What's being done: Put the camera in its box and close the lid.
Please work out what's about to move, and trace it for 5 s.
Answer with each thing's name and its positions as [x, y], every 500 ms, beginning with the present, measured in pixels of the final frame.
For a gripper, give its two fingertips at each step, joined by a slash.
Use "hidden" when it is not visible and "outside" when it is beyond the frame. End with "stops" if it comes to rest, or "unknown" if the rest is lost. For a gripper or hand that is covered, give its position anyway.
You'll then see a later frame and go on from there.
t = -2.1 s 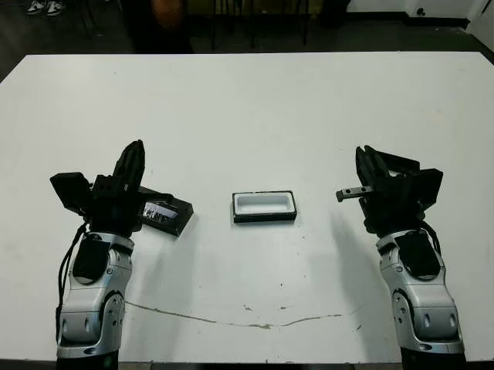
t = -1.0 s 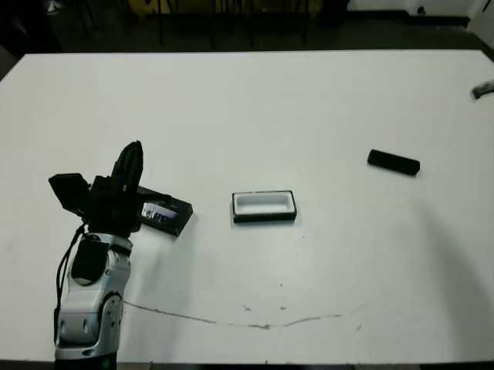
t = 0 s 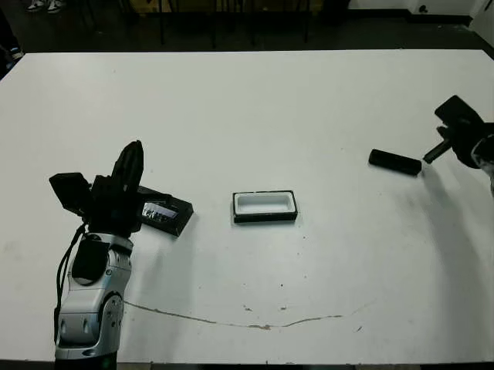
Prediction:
black pocket camera: [394, 162] [394, 162] [394, 162] [384, 161] [357, 157] [352, 156] stops
right gripper: [437, 129]/[442, 126] [421, 165]/[425, 157] [417, 171]/[421, 163] [407, 172]/[412, 163] [377, 171]/[381, 163] [363, 174]/[366, 167] [374, 155]/[379, 147] [386, 128]/[401, 109] [356, 166]/[376, 130] [352, 169]/[380, 130] [354, 166]/[381, 139]

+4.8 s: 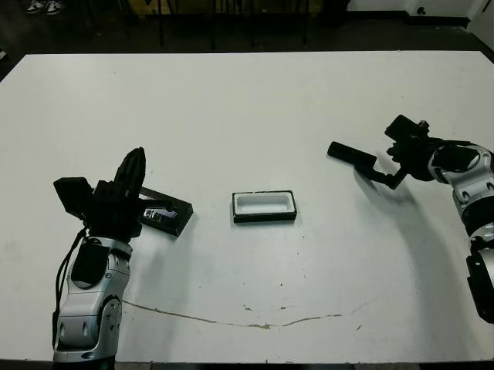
black pocket camera: [352, 156] [350, 156] [347, 154] [340, 157] [318, 161] [295, 165] [284, 173] [280, 185] [276, 197] [272, 197] [272, 200]
right gripper: [354, 166]/[385, 133] [354, 166]/[375, 147] [353, 167]/[365, 155] [348, 169]/[358, 156] [330, 173]/[336, 156] [312, 176]/[314, 155] [302, 184]/[302, 162] [298, 194]/[297, 172] [294, 204]/[292, 183] [291, 204]/[288, 183] [289, 206]/[286, 187]

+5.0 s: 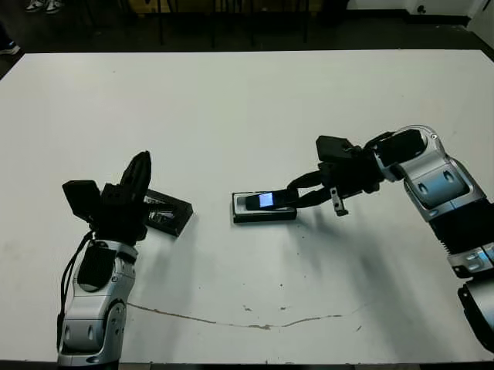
black box lid: [155, 210] [155, 210] [155, 210] [155, 210] [155, 210] [155, 210] [155, 210] [155, 210] [155, 211] [152, 214] [149, 222]
left gripper: [144, 152]/[148, 151] [144, 152]/[149, 151] [144, 154]/[148, 152] [144, 154]/[148, 153] [144, 153]/[148, 153] [144, 153]/[148, 153] [114, 99]/[120, 102] [143, 125]/[147, 129] [164, 173]/[167, 178] [148, 186]/[151, 191] [137, 202]/[140, 207]
right gripper: [289, 206]/[286, 187] [286, 208]/[283, 189] [282, 209]/[278, 191] [287, 200]/[282, 168] [298, 185]/[292, 129] [292, 154]/[324, 105] [324, 171]/[343, 150] [328, 167]/[332, 160] [325, 169]/[331, 162] [324, 172]/[330, 165] [324, 174]/[329, 167]

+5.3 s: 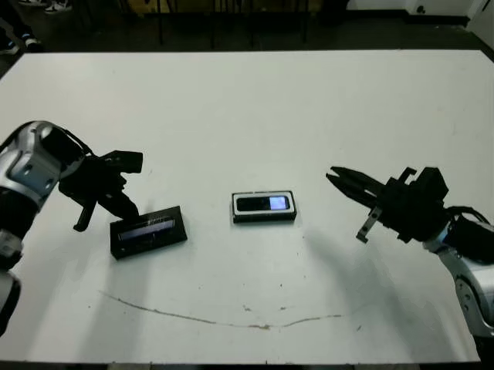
black box lid: [148, 232] [151, 244] [151, 244] [151, 244] [151, 244] [151, 244] [151, 244] [151, 244] [156, 223] [161, 203] [174, 163]
left gripper: [134, 214]/[138, 219] [126, 232]/[129, 237] [100, 173]/[103, 178] [81, 142]/[95, 149] [133, 185]/[160, 224] [132, 200]/[157, 258] [133, 212]/[158, 264] [134, 224]/[160, 271] [136, 209]/[161, 250] [138, 195]/[162, 230] [147, 159]/[170, 193]
right gripper: [326, 174]/[330, 167] [326, 175]/[330, 168] [328, 175]/[333, 168] [328, 174]/[333, 168] [329, 180]/[333, 173] [328, 181]/[333, 174] stops

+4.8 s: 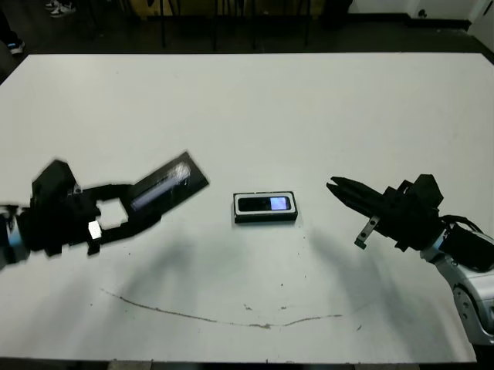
black box lid: [164, 190] [201, 170] [231, 180] [234, 187] [231, 197] [245, 195] [248, 198] [254, 198] [265, 202] [271, 204] [271, 204]
left gripper: [139, 186]/[162, 217] [176, 165]/[193, 197] [209, 173]/[221, 202] [213, 180]/[225, 208] [210, 188]/[218, 217] [225, 188]/[232, 219] [227, 190]/[233, 222] [233, 190]/[240, 222] [243, 192]/[249, 224] [249, 192]/[256, 224] [250, 192]/[257, 225]
right gripper: [326, 183]/[330, 178] [331, 181]/[336, 175] [334, 179]/[340, 173] [335, 180]/[339, 174] [333, 181]/[339, 175] stops

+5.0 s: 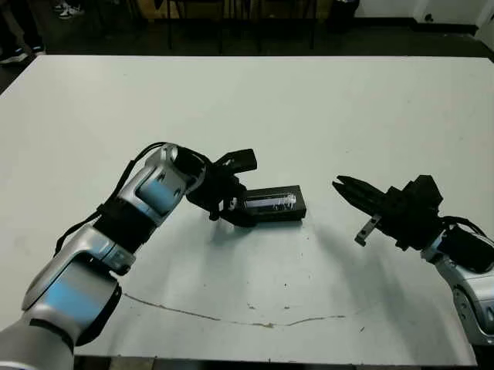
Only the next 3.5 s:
left gripper: [250, 193]/[257, 224] [251, 185]/[255, 231] [205, 188]/[214, 237] [139, 153]/[177, 190] [212, 139]/[238, 154] [234, 151]/[253, 159] [245, 170]/[257, 176] [255, 189]/[261, 192]
right gripper: [332, 183]/[337, 177] [331, 183]/[336, 178] [330, 183]/[336, 177] [326, 183]/[330, 177] [340, 176]/[346, 172] [344, 174]/[350, 171] stops

